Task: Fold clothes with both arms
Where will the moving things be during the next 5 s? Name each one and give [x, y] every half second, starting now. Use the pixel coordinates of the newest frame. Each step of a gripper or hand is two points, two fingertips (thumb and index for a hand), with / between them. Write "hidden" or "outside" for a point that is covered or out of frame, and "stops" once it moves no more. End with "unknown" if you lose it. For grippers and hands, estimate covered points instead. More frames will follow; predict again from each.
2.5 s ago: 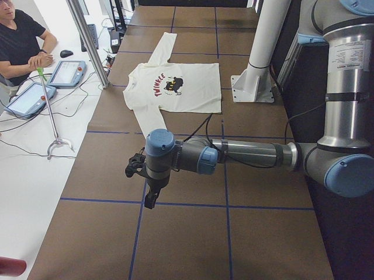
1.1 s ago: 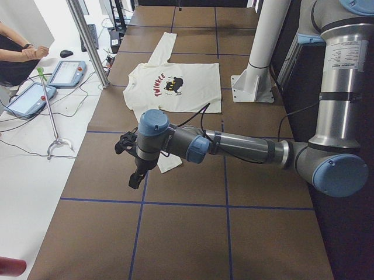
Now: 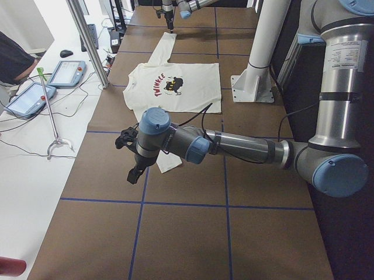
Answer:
robot's right gripper: [172, 33]/[169, 29] [172, 35]/[169, 30] [173, 36]/[170, 31] [172, 36]/[171, 34] [169, 35]/[169, 35] [164, 34]/[164, 34] [155, 38]/[155, 38] [151, 42]/[151, 42] [157, 55]/[157, 55] [168, 76]/[168, 76] [177, 94]/[175, 93]

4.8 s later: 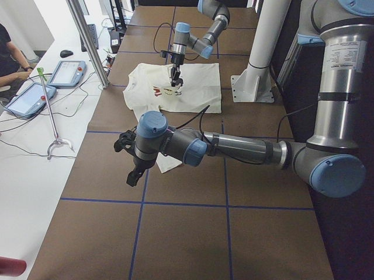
hand on the left: [27, 72]/[30, 75] [25, 77]/[27, 79] [23, 80]/[25, 83] stops
robot's left gripper: [134, 184]/[148, 167] [136, 184]/[148, 167] [150, 173]/[154, 155] [169, 169]/[166, 153] [173, 172]/[170, 157] [173, 173]/[170, 160] [172, 168]/[171, 158] [172, 169]/[171, 158] [172, 169]/[171, 160] [171, 167]/[171, 162] [171, 163]/[171, 163]
robot's right gripper: [175, 90]/[174, 90] [177, 94]/[174, 91] [164, 79]/[164, 73] [159, 54]/[158, 47] [158, 43]/[158, 37] stops

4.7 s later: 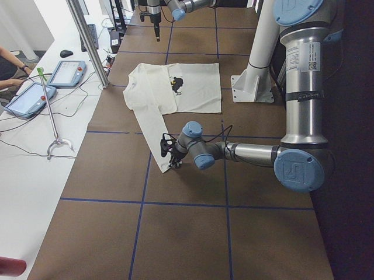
cream long-sleeve shirt: [170, 95] [170, 94] [170, 94] [171, 90] [172, 87] stops
robot's left gripper: [171, 166]/[171, 163] [171, 160]/[170, 159] [162, 131]/[162, 131] [153, 83]/[153, 83] [162, 49]/[162, 49] [168, 53]/[168, 53] [175, 61]/[174, 59] [177, 65]/[175, 54] [177, 80]/[177, 69] [185, 87]/[188, 76] [187, 87]/[189, 76]
robot's right gripper: [159, 42]/[158, 36] [159, 42]/[158, 36] [164, 35]/[163, 29] [171, 26]/[171, 21] [174, 25]/[174, 19] [174, 25]/[174, 20] [174, 25]/[174, 20] [174, 27]/[175, 22] [183, 44]/[183, 39] [201, 60]/[202, 55] [213, 67]/[213, 61]

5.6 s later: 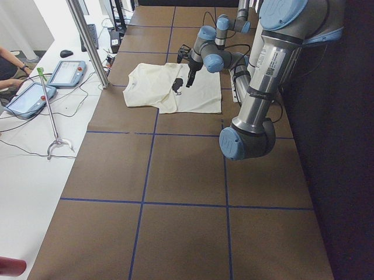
robot's left gripper: [187, 87]/[190, 76] [187, 87]/[189, 75] [188, 88]/[190, 77] [204, 101]/[202, 89] [224, 109]/[219, 100] [224, 116]/[221, 108] [221, 116]/[217, 109] [219, 115]/[216, 108] [219, 114]/[216, 109] [219, 115]/[217, 110] [218, 113]/[218, 112]
robot's right gripper: [216, 69]/[216, 64] [216, 66]/[216, 65] [216, 65]/[216, 65] [214, 63]/[214, 63] stops

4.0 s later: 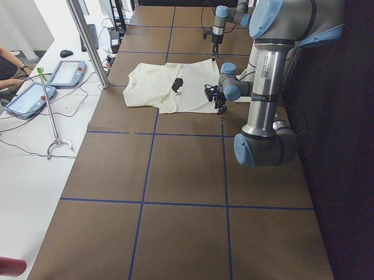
cream long-sleeve shirt: [173, 87] [173, 87] [173, 87] [179, 87] [185, 86] [191, 86] [191, 87] [184, 88] [178, 90] [175, 90] [173, 89]
robot's left gripper: [219, 114]/[216, 109] [219, 115]/[217, 110] [218, 113]/[218, 112] [218, 108]/[218, 108] [221, 103]/[221, 103] [238, 90]/[238, 90] [234, 86]/[234, 86] [205, 85]/[205, 84] [179, 94]/[179, 94] [165, 104]/[165, 104] [156, 109]/[156, 109]
robot's right gripper: [213, 61]/[213, 61] [213, 61]/[213, 61] [213, 61]/[213, 61] [213, 60]/[213, 60] [216, 54]/[216, 54] [227, 47]/[227, 47] [218, 46]/[218, 46] [195, 44]/[195, 44] [175, 51]/[175, 51] [164, 55]/[165, 55] [159, 57]/[159, 57]

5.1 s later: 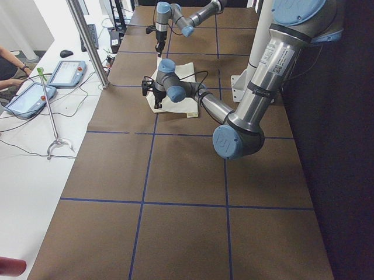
cream long-sleeve shirt: [172, 89] [172, 90] [171, 90] [171, 90] [171, 90] [171, 90] [171, 90] [171, 90] [175, 89] [181, 85] [187, 82]
robot's left gripper: [155, 109]/[155, 109] [153, 108]/[153, 108] [152, 109]/[152, 109] [152, 108]/[152, 108] [153, 109]/[152, 103] [155, 105]/[154, 93] [157, 101]/[155, 89] [158, 100]/[156, 87] [159, 99]/[157, 87] stops
robot's right gripper: [159, 58]/[159, 57] [157, 58]/[157, 58] [156, 59]/[156, 59] [157, 60]/[157, 60] [157, 62]/[159, 59] [170, 64]/[173, 59] [188, 66]/[190, 60] [191, 68]/[193, 62] [189, 68]/[191, 62] [190, 66]/[190, 66] [204, 62]/[204, 62]

